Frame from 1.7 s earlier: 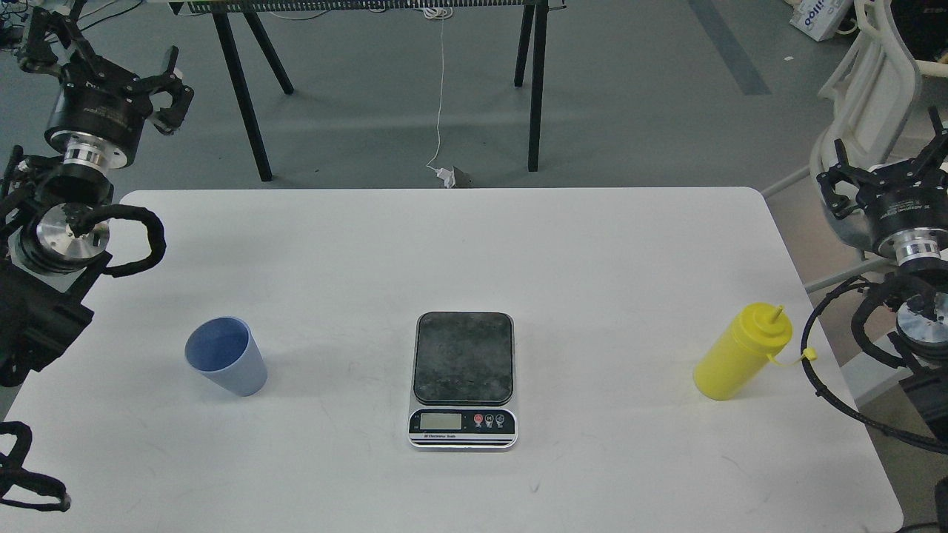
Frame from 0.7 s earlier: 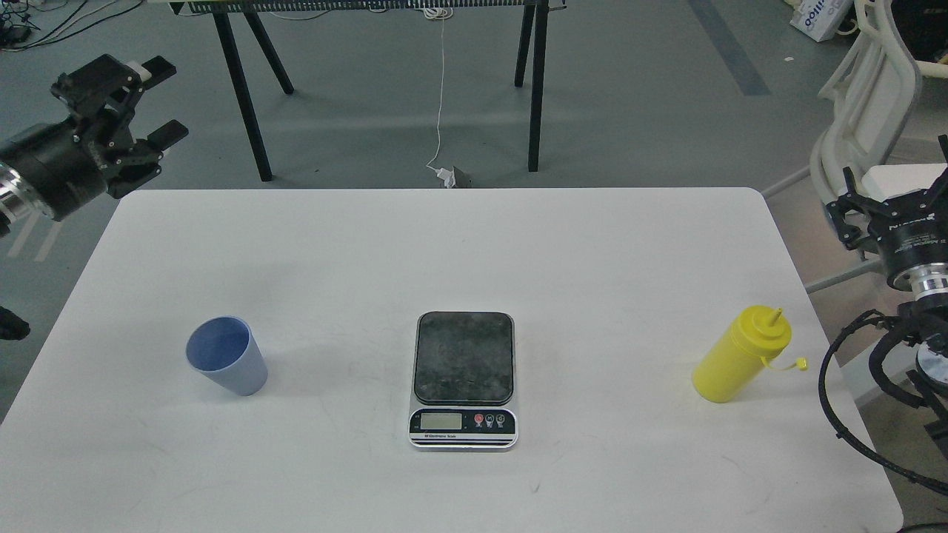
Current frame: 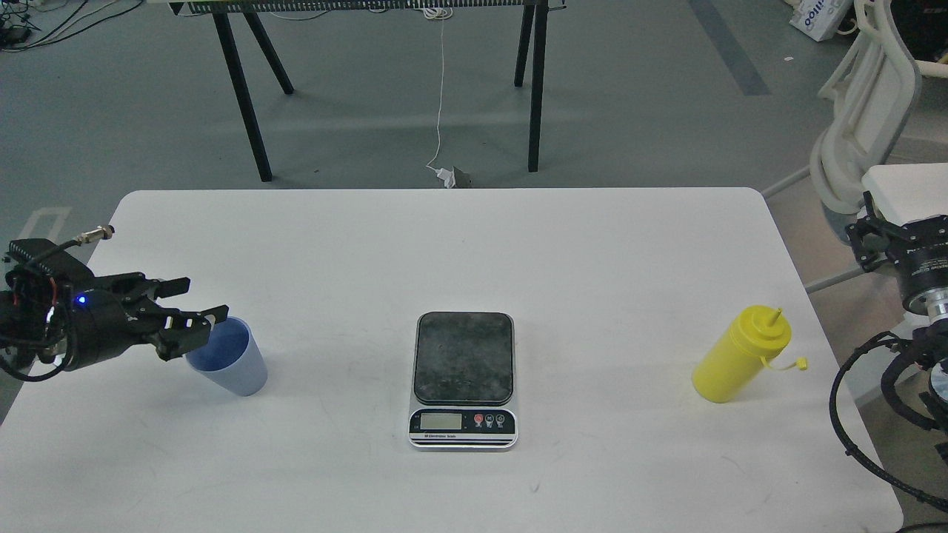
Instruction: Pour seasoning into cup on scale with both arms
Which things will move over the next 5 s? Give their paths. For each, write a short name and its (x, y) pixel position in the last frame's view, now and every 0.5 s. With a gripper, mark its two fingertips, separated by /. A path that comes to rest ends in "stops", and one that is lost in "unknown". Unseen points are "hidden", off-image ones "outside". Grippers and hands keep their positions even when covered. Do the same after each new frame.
blue plastic cup: (227, 355) (245, 337) (336, 318) (448, 316) (459, 331) stops
yellow squeeze bottle: (741, 352) (741, 352) (741, 352) (741, 352) (741, 352) (741, 352) (741, 352) (741, 352) (742, 351) (751, 344) (767, 283)
robot's left gripper: (224, 302)/(193, 281) (225, 343)/(224, 342) (300, 263)/(298, 261) (461, 297)/(459, 295) (458, 316)/(448, 302) (496, 194)/(454, 183) outside/(382, 10) outside/(252, 5) outside outside outside
robot's right gripper: outside/(874, 188) outside/(880, 195) outside/(889, 205) outside/(937, 209) outside outside (946, 365)/(861, 383) (811, 403)/(738, 417) (775, 357)/(705, 366) (785, 344)/(724, 351) (773, 303)/(740, 308)

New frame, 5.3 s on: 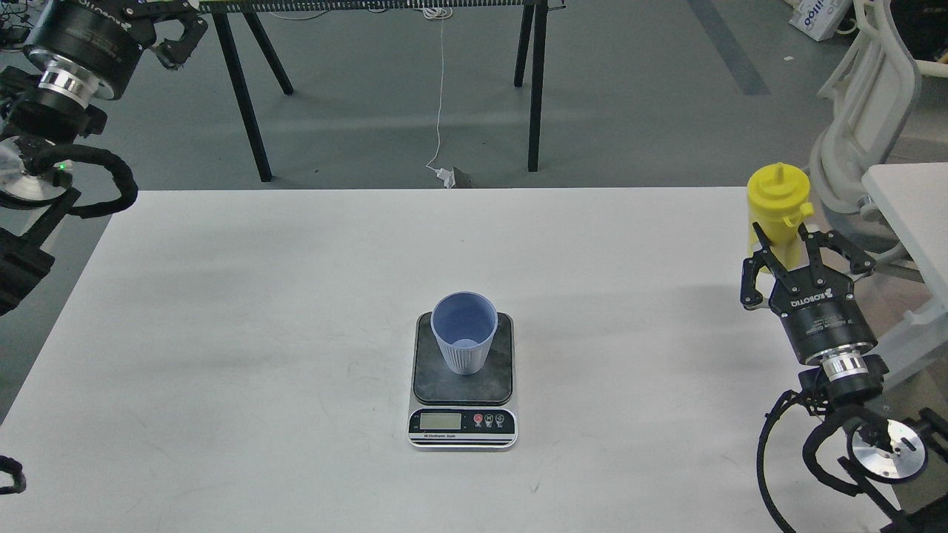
yellow squeeze bottle: (779, 219) (673, 100) (532, 114) (481, 176) (481, 188) (592, 123) (701, 163) (710, 289) (696, 317) (697, 327) (677, 314)
robot's left gripper: outside outside outside outside outside outside outside outside outside/(163, 3) outside outside
robot's right gripper: (792, 223)/(762, 232) (661, 87)/(644, 111) (511, 125)/(521, 132) (470, 210)/(483, 201) (458, 221)/(470, 211) (568, 127)/(576, 138) (718, 144)/(702, 166) (718, 283)/(699, 298) (705, 307)/(682, 321) (703, 319)/(681, 334) (689, 304)/(666, 318)

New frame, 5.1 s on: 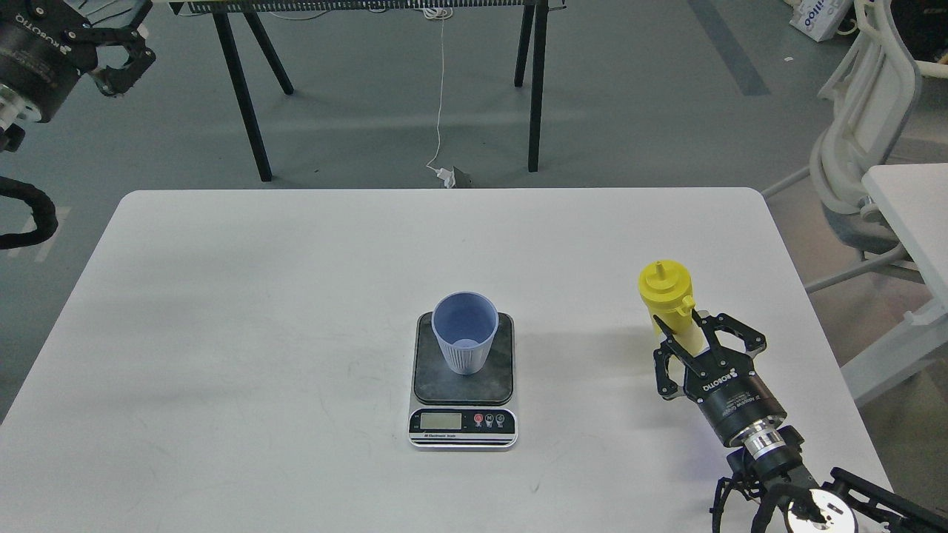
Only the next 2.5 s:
yellow squeeze bottle: (673, 311) (662, 318) (678, 340) (699, 355) stops
robot's left gripper: outside/(137, 0) outside/(127, 8) outside/(121, 5) outside/(120, 1) outside outside/(167, 7)
robot's right gripper: (684, 299)/(661, 312) (677, 312)/(649, 324) (701, 332)/(656, 349) (722, 361)/(658, 382) (830, 424)/(764, 451) outside

